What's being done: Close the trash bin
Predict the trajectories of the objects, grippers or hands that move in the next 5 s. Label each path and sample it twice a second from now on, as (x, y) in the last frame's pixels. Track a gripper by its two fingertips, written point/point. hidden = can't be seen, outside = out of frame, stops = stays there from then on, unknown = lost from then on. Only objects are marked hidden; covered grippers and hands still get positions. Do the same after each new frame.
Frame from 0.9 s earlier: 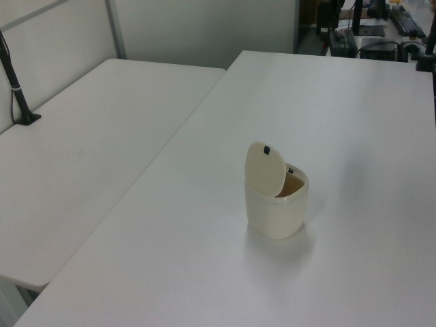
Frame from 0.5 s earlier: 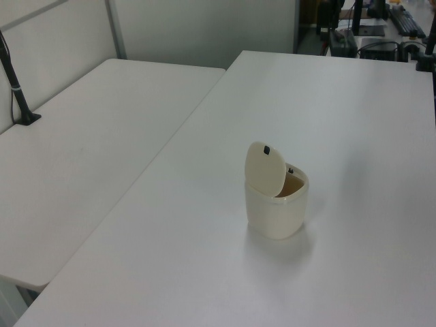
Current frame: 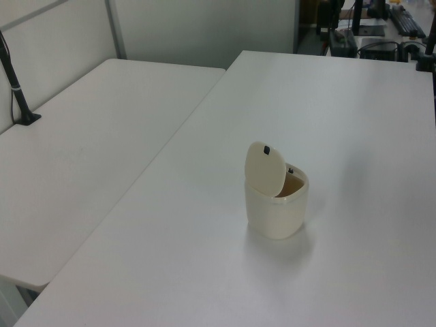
cream trash bin lid: (265, 169) (265, 169) (265, 169) (265, 169) (265, 169) (265, 169) (265, 169) (268, 169) (274, 171) (276, 178) (276, 180)
gripper: (333, 30)/(324, 42) (330, 37)/(327, 43) (328, 42)/(327, 43) (303, 61)/(303, 62) (269, 97)/(269, 98) (256, 136)/(257, 137) (249, 154)/(250, 156) (260, 150)/(261, 151) (277, 153)/(278, 154) (284, 169)/(286, 170) (284, 173)/(285, 174)

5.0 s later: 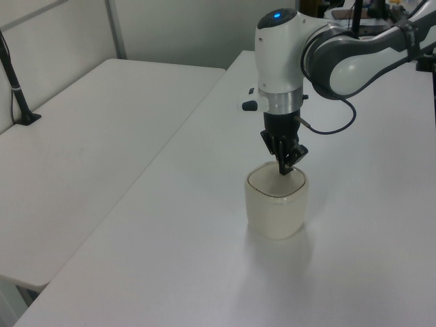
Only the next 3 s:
gripper: (284, 173)/(285, 174) (281, 133)/(282, 134) (303, 69)/(304, 70) (334, 40)/(334, 40) (330, 41)/(328, 44) (329, 37)/(325, 47) unknown

